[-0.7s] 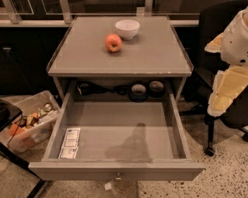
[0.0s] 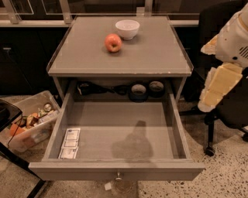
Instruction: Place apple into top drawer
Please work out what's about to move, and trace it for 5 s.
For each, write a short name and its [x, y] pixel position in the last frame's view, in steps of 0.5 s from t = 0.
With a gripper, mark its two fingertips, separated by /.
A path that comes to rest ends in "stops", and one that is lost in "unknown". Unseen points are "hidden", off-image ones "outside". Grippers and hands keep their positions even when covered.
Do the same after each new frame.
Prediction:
robot gripper with yellow fingers: [203, 108]/[202, 50] [181, 95]/[190, 48] [158, 81]/[178, 45] [138, 73]/[163, 42] [136, 72]/[162, 41] [125, 65]/[147, 41] [113, 59]/[132, 40] [105, 53]/[125, 36] [97, 48]/[117, 33] [95, 46]/[116, 31] [96, 45]/[116, 31]

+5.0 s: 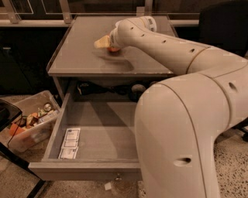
red apple: [113, 43] [113, 43] [118, 42] [125, 43] [136, 45] [143, 61] [146, 88] [140, 108] [134, 129] [132, 141] [138, 136]
robot gripper with yellow fingers: [96, 45]/[116, 31] [101, 43]/[114, 33] [107, 42]/[117, 34] [114, 42]/[124, 34] [122, 45]/[134, 36] [129, 62]/[141, 51] [132, 91]/[144, 79] [127, 111]/[138, 99] [122, 131]/[133, 119] [121, 143]/[131, 131] [126, 138]/[136, 126]

